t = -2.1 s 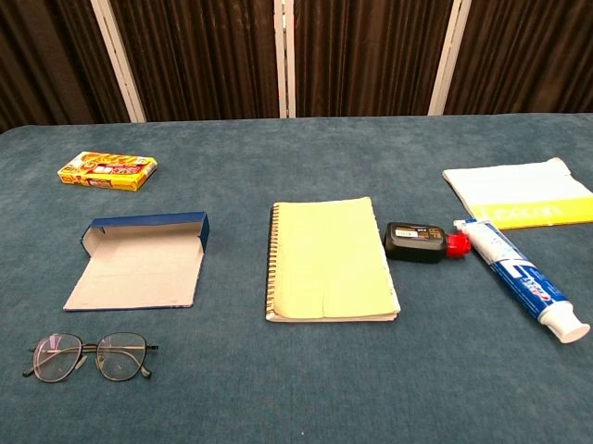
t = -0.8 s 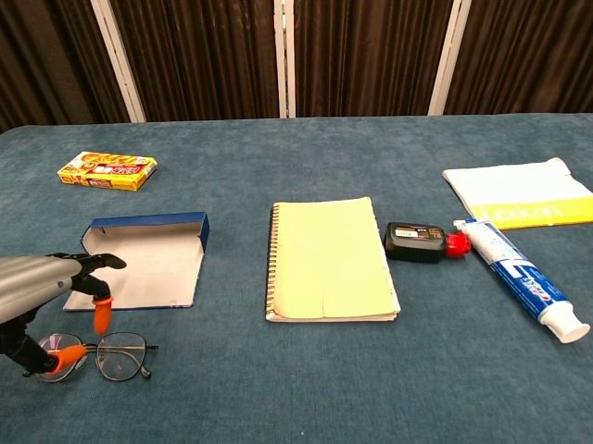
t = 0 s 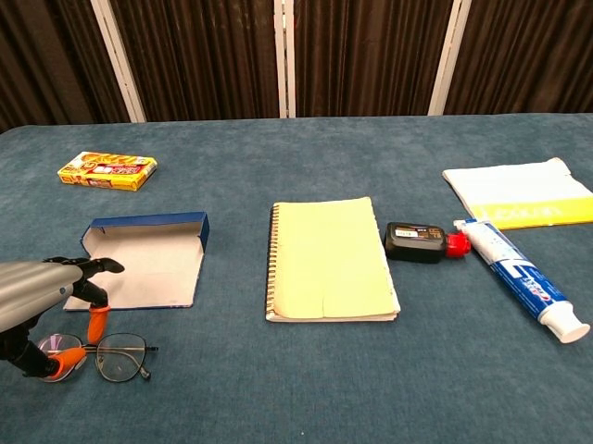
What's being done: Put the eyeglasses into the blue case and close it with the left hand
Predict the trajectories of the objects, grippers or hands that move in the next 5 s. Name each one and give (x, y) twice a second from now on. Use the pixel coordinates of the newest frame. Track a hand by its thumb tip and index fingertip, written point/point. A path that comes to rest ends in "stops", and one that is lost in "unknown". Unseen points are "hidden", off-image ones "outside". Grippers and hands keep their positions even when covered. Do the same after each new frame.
thin-framed eyeglasses: (91, 358) (90, 357) (99, 323) (121, 267) (132, 241) (135, 240) (142, 242) (139, 257) (141, 250) (145, 237) (145, 236)
left robot hand: (84, 352)/(93, 342) (86, 347)/(89, 343) (89, 316)/(93, 312) (112, 261)/(115, 258) (126, 237)/(129, 233) (129, 241)/(134, 228) (128, 253)/(143, 199) (128, 258)/(149, 174) (145, 250)/(165, 171) (151, 236)/(169, 162) (135, 234)/(160, 156)

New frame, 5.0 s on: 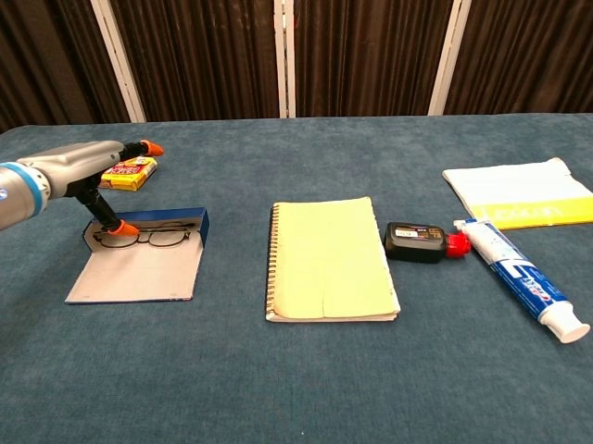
thin-framed eyeglasses: (145, 236) (145, 236) (145, 236) (145, 236) (145, 236) (145, 236) (147, 232) (153, 225) (157, 218) (153, 222) (127, 245)
blue glasses case: (141, 256) (141, 256) (141, 256) (141, 256) (141, 256) (141, 256) (144, 250) (150, 237) (158, 221) (155, 224) (126, 245)
left robot hand: (138, 232)/(162, 152) (105, 266)/(133, 221) (121, 298)/(140, 267) (128, 307)/(147, 276) (128, 306)/(146, 275) (130, 307)/(147, 277) (129, 297)/(147, 272) (128, 275)/(147, 260) (139, 247)/(155, 233) (135, 244)/(143, 237) (91, 249)/(98, 244)

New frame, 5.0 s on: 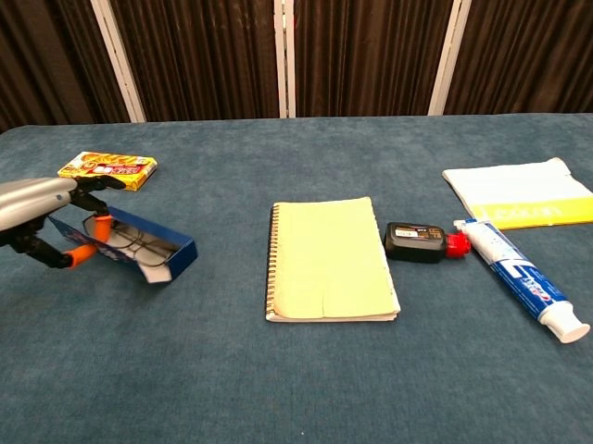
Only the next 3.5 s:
thin-framed eyeglasses: (129, 244) (110, 258) hidden hidden hidden hidden hidden hidden
blue glasses case: (128, 243) (108, 260) (116, 263) (118, 265) (118, 265) stops
left robot hand: (95, 249)/(101, 243) (70, 251)/(77, 245) (101, 250)/(118, 218) (100, 255)/(142, 168) (96, 284)/(149, 210) (104, 279)/(140, 234) (74, 254)/(121, 167) outside

